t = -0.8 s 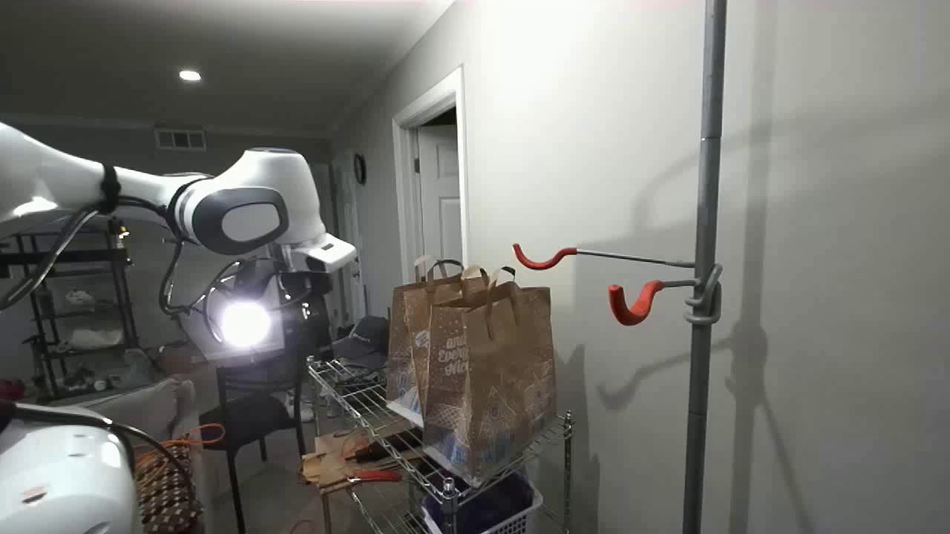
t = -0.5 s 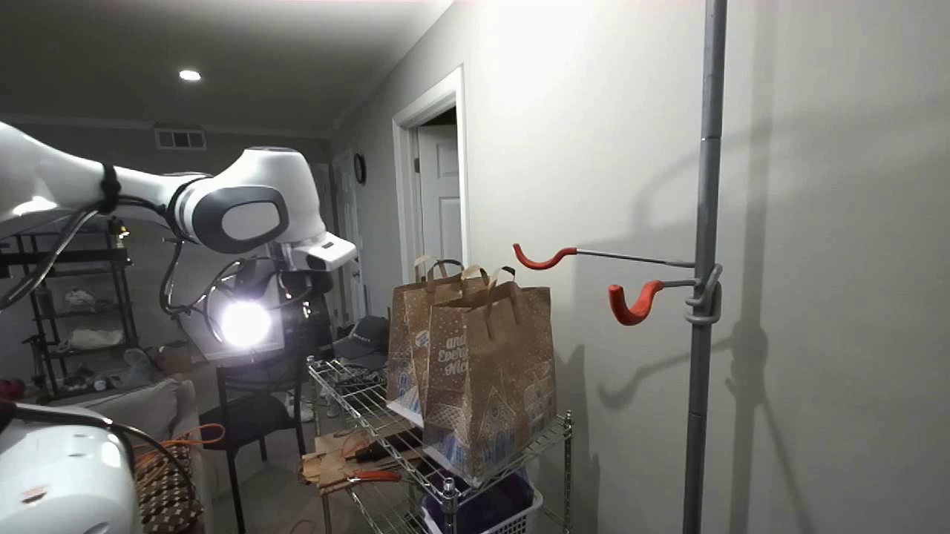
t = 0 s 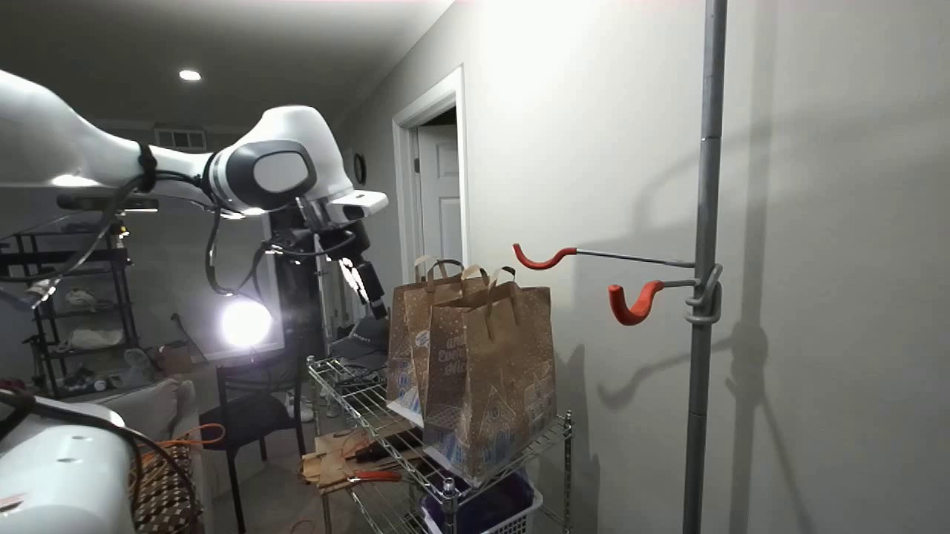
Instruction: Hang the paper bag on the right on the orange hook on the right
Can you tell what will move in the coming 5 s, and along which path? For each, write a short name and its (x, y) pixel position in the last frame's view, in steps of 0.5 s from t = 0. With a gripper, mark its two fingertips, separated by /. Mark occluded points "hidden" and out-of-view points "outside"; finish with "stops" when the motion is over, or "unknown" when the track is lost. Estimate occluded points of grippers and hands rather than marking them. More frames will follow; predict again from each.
gripper: (381, 317)/(368, 303) (439, 299)/(414, 295) (464, 291)/(436, 290) (473, 292)/(446, 290) (511, 283)/(480, 282) (500, 280)/(470, 276) (501, 274)/(473, 264) (492, 277)/(467, 262) (482, 283)/(457, 268) (482, 285)/(463, 280) (477, 283)/(472, 282)

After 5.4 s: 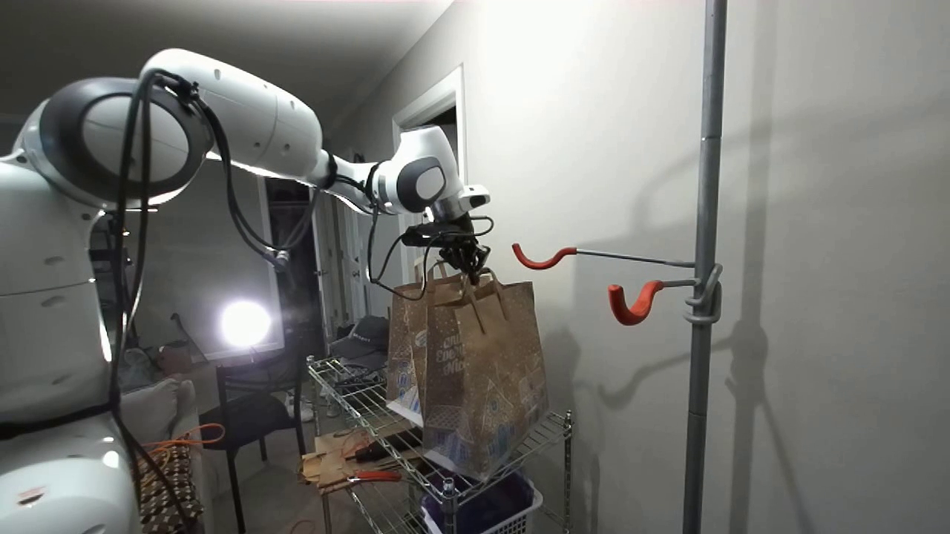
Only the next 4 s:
brown paper bag with handles: (484, 372) (487, 360) (490, 348) (501, 346) (509, 351) (521, 362) (521, 375) (523, 391) (525, 408)
gripper: (476, 283)/(474, 283) (477, 257)/(475, 257) (486, 234)/(484, 234) (507, 232)/(505, 232) (517, 232)/(515, 232) (529, 241)/(527, 241) (535, 253)/(532, 253) (544, 247)/(523, 249) (550, 235)/(512, 239)

